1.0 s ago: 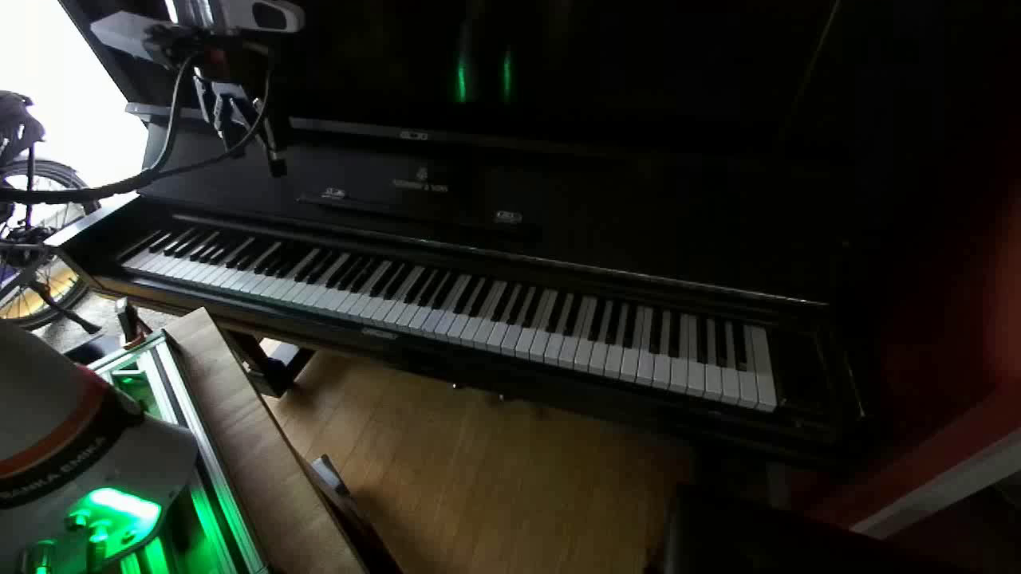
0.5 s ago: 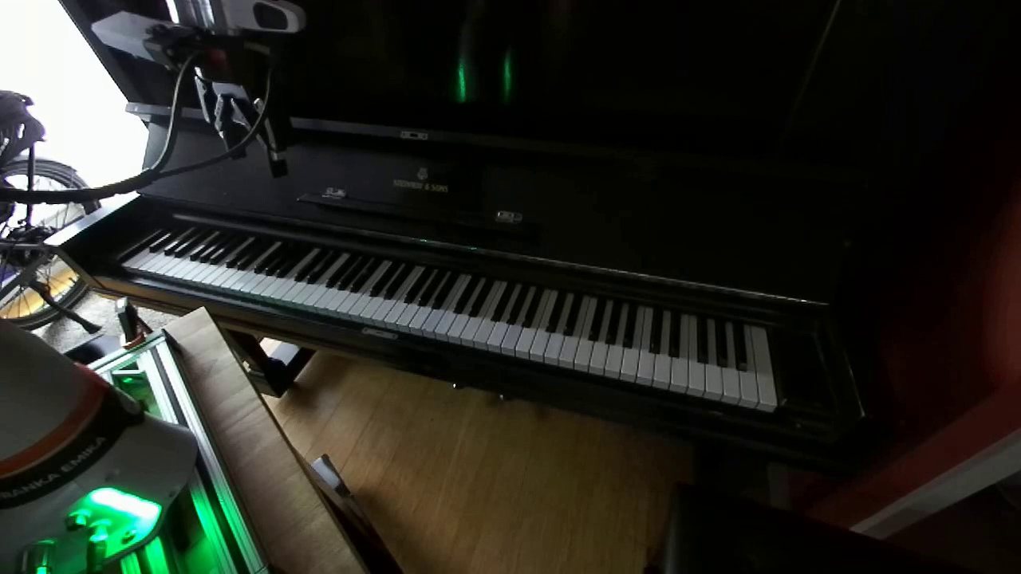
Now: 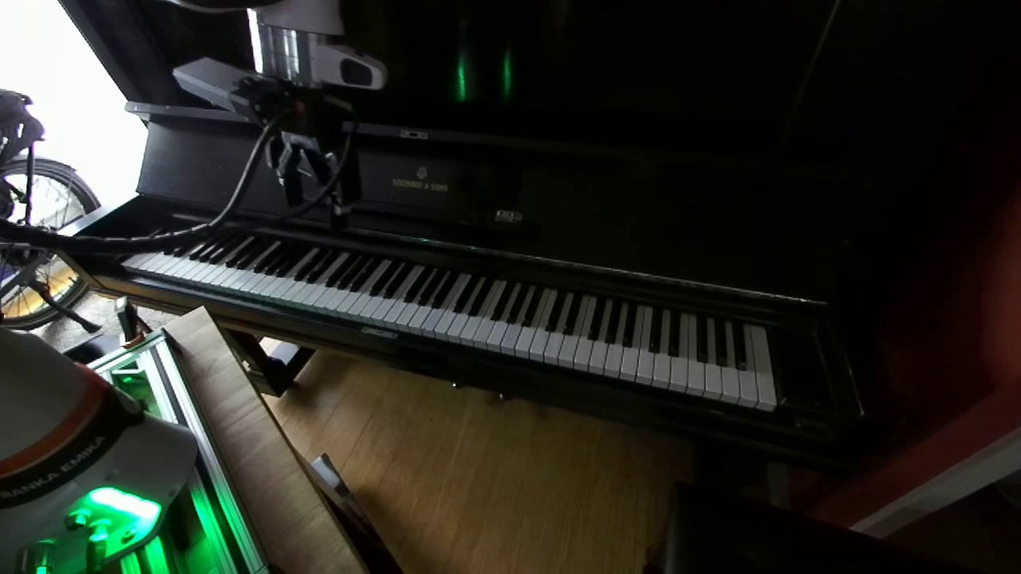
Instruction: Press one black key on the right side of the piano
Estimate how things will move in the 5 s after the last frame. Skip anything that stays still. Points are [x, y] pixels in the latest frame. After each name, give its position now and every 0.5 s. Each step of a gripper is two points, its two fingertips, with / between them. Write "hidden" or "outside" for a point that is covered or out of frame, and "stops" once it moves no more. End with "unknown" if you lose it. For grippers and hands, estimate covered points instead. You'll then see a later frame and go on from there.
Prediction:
gripper: [341, 230]/[300, 208] [439, 286]/[392, 263] [445, 289]/[397, 266] [496, 288]/[444, 279] [505, 289]/[454, 281] [517, 293]/[468, 285] [515, 305]/[492, 301] [519, 308]/[519, 308] [527, 310]/[527, 310] stops

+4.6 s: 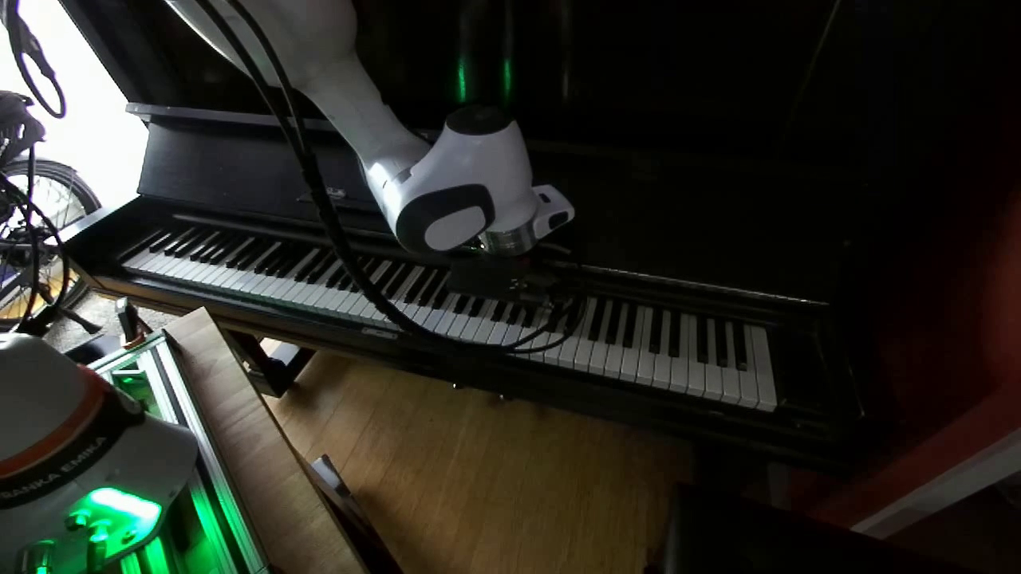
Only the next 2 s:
gripper: [532, 309]/[531, 308] [532, 311]/[532, 311] [539, 301]/[536, 301] [554, 280]/[523, 277] [558, 265]/[507, 260]

